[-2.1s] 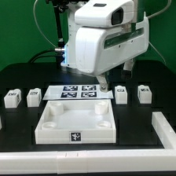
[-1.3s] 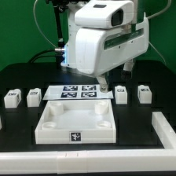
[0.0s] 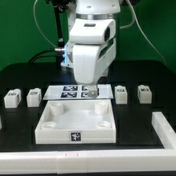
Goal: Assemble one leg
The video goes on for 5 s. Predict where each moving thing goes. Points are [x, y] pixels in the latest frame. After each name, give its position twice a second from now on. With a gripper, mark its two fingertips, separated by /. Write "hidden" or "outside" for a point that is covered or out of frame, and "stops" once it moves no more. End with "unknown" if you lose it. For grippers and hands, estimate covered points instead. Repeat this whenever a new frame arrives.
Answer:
white square tabletop: [77, 122] [77, 122] [77, 122] [77, 122] [78, 122] [81, 123] [89, 126] [114, 133] [122, 134] stops
gripper: [95, 96]/[102, 85] [90, 95]/[91, 86] [86, 104]/[86, 94] [83, 110]/[83, 99] [83, 105]/[83, 104] [83, 105]/[83, 104] [93, 111]/[93, 110] [116, 118]/[116, 117] [121, 118]/[121, 116] [121, 124]/[119, 112] [122, 111]/[121, 100]

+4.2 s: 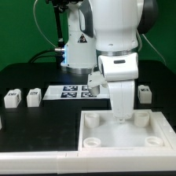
gripper: [121, 121]/[120, 115] [122, 123]/[119, 110] [121, 100]/[121, 90] [117, 96]/[121, 87] [123, 93]/[143, 87] [141, 90]/[167, 87] [133, 92]/[158, 89] [137, 90]/[161, 88] [138, 94]/[161, 92] [136, 95]/[158, 93] [142, 95]/[152, 94]

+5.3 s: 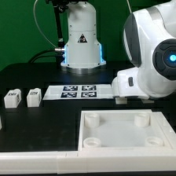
white table leg with tags: [147, 94] [143, 86] [138, 78] [134, 73] [130, 73] [140, 83] [147, 92] [150, 100] [154, 109] [157, 115] [156, 120]
gripper: [142, 94]/[152, 94] [136, 72]/[147, 71] [137, 74]/[148, 73] [127, 70]/[140, 68] [124, 72]/[136, 70] [131, 80]/[145, 77] [140, 94]/[155, 90] [133, 96]/[148, 94] [144, 108]/[161, 105] [147, 116]/[163, 113] [148, 118]/[164, 115]

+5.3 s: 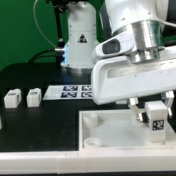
gripper: [147, 122]/[163, 119] [148, 124]/[164, 121] [138, 124]/[173, 117] [138, 118]/[174, 111] [138, 113]/[173, 105] [132, 111]/[167, 101] [135, 113]/[171, 105] [139, 121]/[174, 114] [145, 120]/[161, 117] [147, 119]/[164, 118] [158, 115]/[171, 121]

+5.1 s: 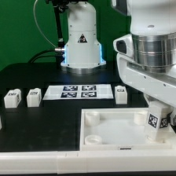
gripper: [159, 115]/[171, 121] [146, 116]/outside [142, 120]/outside [147, 119]/[171, 113] [149, 118]/[165, 115] [149, 115]/[166, 118] [150, 116]/[164, 121] [143, 115]/[174, 123] [141, 121]/outside [141, 126]/[170, 115] [149, 124]/[162, 119]

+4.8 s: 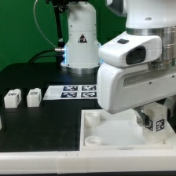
gripper: [146, 124]/[164, 118] [148, 123]/[162, 119] [146, 121]/[163, 122] [150, 119]/[163, 124] [148, 118]/[168, 127] [142, 121]/outside [141, 124]/outside [148, 123]/[168, 120] [149, 122]/[166, 121] [146, 120]/[161, 124] [147, 119]/[157, 125]

